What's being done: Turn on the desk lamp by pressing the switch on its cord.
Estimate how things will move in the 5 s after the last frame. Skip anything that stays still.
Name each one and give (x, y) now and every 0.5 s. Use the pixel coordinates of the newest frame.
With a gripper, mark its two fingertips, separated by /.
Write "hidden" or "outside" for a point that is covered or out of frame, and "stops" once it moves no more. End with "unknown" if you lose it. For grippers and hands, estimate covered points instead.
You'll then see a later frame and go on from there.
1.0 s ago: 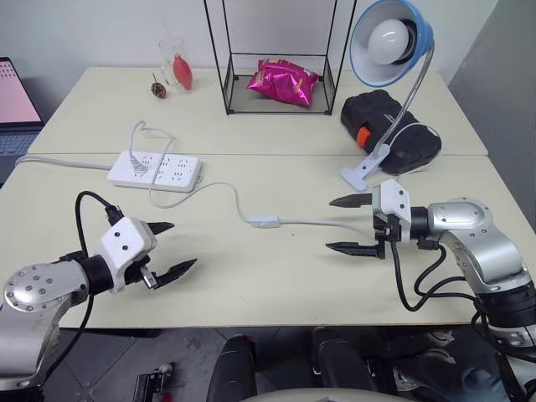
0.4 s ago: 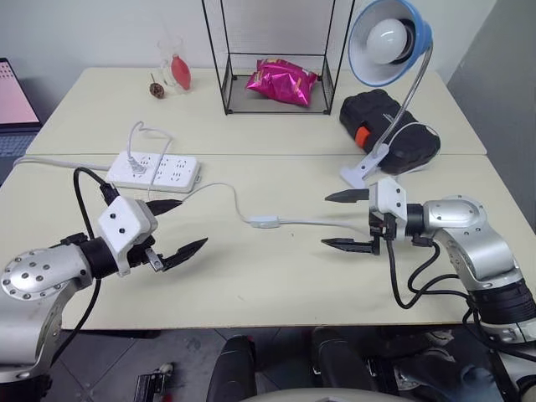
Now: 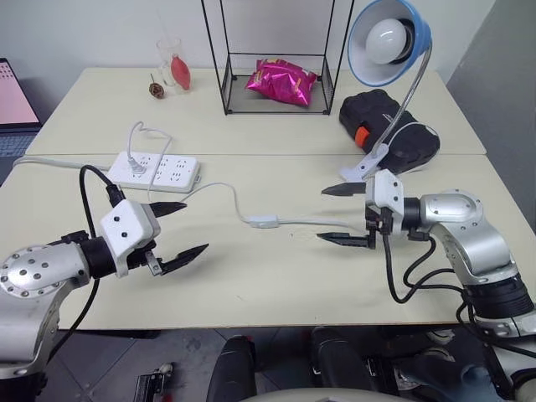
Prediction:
left gripper: (188, 204)/(209, 244) (196, 209)/(214, 249) (204, 218)/(218, 259) (204, 217)/(218, 258) (217, 212)/(229, 252) (234, 205)/(245, 244) (248, 202)/(257, 239) (253, 206)/(259, 236) (258, 211)/(262, 232) (256, 210)/(260, 234) (226, 219)/(231, 255)
right gripper: (321, 192)/(317, 234) (292, 191)/(289, 230) (268, 204)/(266, 239) (268, 212)/(266, 232) (266, 215)/(265, 228) (264, 216)/(264, 227) (262, 217)/(263, 226) (262, 217)/(263, 226) (261, 217)/(262, 226) (260, 217)/(260, 227) (265, 215)/(265, 224)

